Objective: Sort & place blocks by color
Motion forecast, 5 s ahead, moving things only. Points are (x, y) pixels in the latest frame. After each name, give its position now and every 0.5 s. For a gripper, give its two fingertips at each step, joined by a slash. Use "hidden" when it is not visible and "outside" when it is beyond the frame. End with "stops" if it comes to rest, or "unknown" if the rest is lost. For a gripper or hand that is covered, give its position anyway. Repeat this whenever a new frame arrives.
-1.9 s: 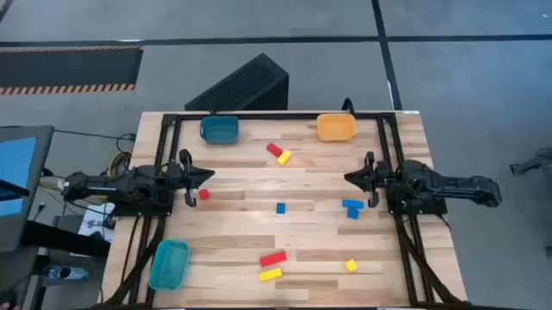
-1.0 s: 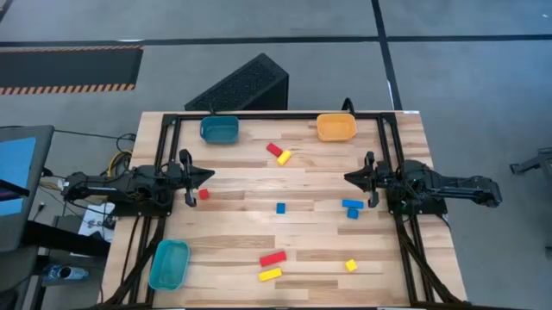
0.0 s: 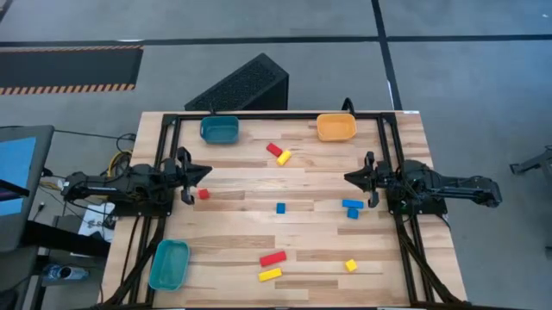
robot's left gripper: (212, 168)/(212, 168) (200, 146)/(200, 146) (211, 145)/(211, 145) (203, 137)/(203, 137) (215, 145)/(215, 145) (224, 136)/(224, 136) (230, 134)/(233, 137) (228, 133)/(233, 139) (225, 133)/(231, 139) stops
robot's right gripper: (344, 179)/(344, 175) (352, 157)/(352, 154) (347, 138)/(348, 136) (341, 113)/(343, 110) (330, 137)/(332, 135) (341, 179)/(344, 175) (347, 205)/(352, 193) (347, 209)/(350, 197) (336, 196)/(337, 193) (328, 142)/(330, 139) (333, 121)/(336, 118)

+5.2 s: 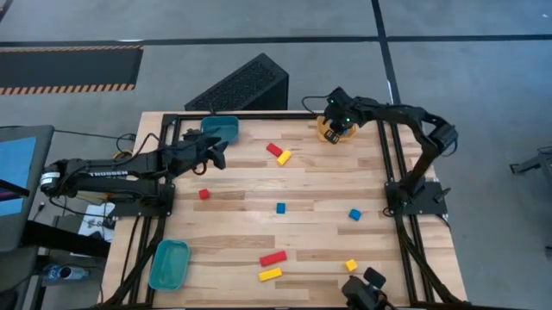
blue cube: (354, 214) (354, 214) (354, 214) (354, 214) hidden hidden hidden hidden (324, 137) hidden hidden
robot's left gripper: (221, 139)/(227, 142) (215, 144)/(222, 146) (215, 143)/(222, 145) (218, 146)/(224, 148) (219, 147)/(226, 151) (219, 147)/(226, 151) (226, 146)/(232, 150) (231, 134)/(236, 140) (229, 130)/(234, 136) (227, 129)/(233, 134) (232, 135)/(237, 141)
robot's right gripper: (333, 128)/(335, 125) (331, 128)/(338, 121) (332, 164)/(337, 156) (347, 205)/(350, 195) (353, 215)/(358, 206) (354, 218)/(359, 209) (343, 205)/(345, 202) (315, 173)/(317, 171) (329, 126)/(333, 126) (332, 132)/(338, 131) (319, 130)/(328, 126)

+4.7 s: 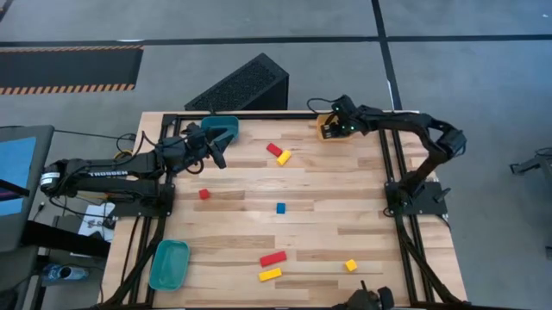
blue cube: (280, 208) (280, 208) (280, 208) hidden hidden (270, 215) (267, 217) (267, 218) (267, 218) hidden hidden
robot's left gripper: (227, 129)/(233, 135) (232, 135)/(237, 142) (238, 148)/(240, 156) (237, 156)/(239, 165) (231, 150)/(235, 158) (230, 154)/(234, 162) (229, 163)/(232, 171) (229, 174)/(230, 182) (231, 184)/(232, 192) (219, 198)/(221, 204) (227, 195)/(228, 202)
robot's right gripper: (330, 130)/(338, 128) (307, 149)/(314, 142) (286, 202)/(288, 191) (287, 210)/(279, 201) (284, 209)/(275, 202) (276, 216)/(268, 211) (272, 218)/(268, 210) (278, 222)/(280, 214) (269, 220)/(270, 216) (264, 199)/(266, 197) (256, 213)/(263, 198)

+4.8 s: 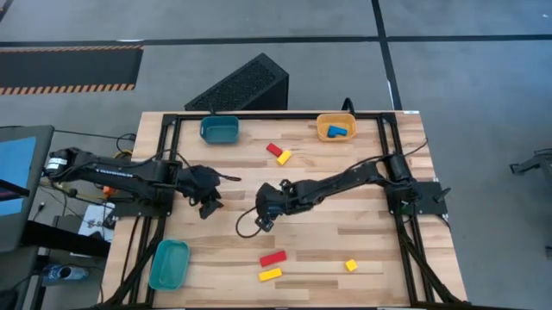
robot's left gripper: (222, 198)/(224, 205) (226, 190)/(228, 197) (227, 183)/(229, 191) (228, 162)/(231, 168) (226, 138)/(230, 145) (220, 146)/(224, 152) (219, 145)/(224, 148) (227, 141)/(230, 144) (236, 152)/(241, 156) (257, 160)/(259, 164) (262, 162)/(264, 169)
robot's right gripper: (263, 209)/(267, 203) (255, 217)/(262, 199) (259, 218)/(264, 205) (267, 198)/(269, 193) (309, 136)/(313, 132) (323, 125)/(328, 123) (321, 120)/(334, 113) (318, 129)/(330, 122) (322, 173)/(333, 164) (323, 199)/(331, 187) (315, 230)/(317, 215)

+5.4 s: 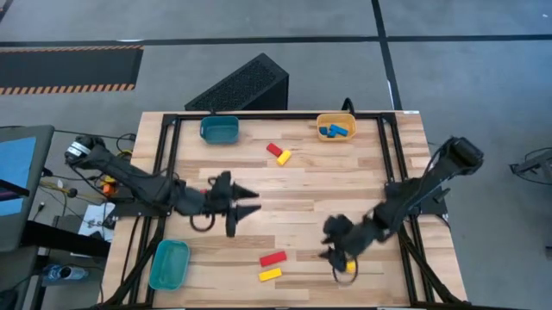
yellow cube: (351, 265) hidden (350, 263) hidden (299, 232) (279, 211) (265, 181) (252, 151) (240, 127) (231, 130) (223, 133)
robot's left gripper: (259, 196)/(261, 206) (266, 229)/(267, 239) (266, 233)/(268, 244) (266, 233)/(268, 244) (271, 208)/(276, 224) (278, 210)/(281, 230) (280, 200)/(283, 211) (262, 148)/(267, 155) (235, 120)/(242, 123) (226, 121)/(232, 124) (222, 130)/(228, 132)
robot's right gripper: (318, 255)/(322, 242) (348, 266)/(358, 257) (347, 266)/(358, 257) (341, 268)/(345, 264) (293, 232)/(295, 229) (281, 220)/(282, 216) (277, 213)/(276, 209) (285, 201)/(284, 191) (293, 176)/(297, 164) (281, 161)/(289, 152) (278, 156)/(285, 148)

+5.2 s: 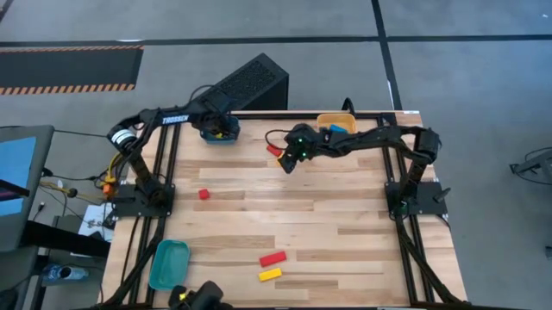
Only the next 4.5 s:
yellow cylinder block: (284, 158) (284, 158) (284, 158) (284, 159) (285, 159) (284, 149) (284, 137) (284, 126) stops
robot's left gripper: (217, 130)/(226, 133) (220, 126)/(231, 131) (219, 124)/(231, 128) (222, 124)/(232, 129) (222, 123)/(232, 129) (231, 117)/(241, 124) (266, 126)/(270, 134) (281, 122)/(285, 133) (282, 124)/(284, 131) (280, 121)/(282, 126)
robot's right gripper: (277, 161)/(284, 153) (280, 159)/(286, 148) (280, 165)/(289, 149) (272, 165)/(283, 151) (282, 173)/(289, 160) (288, 170)/(291, 165) (282, 139)/(284, 134) (281, 134)/(283, 128) (282, 133)/(284, 127) (282, 129)/(284, 121)

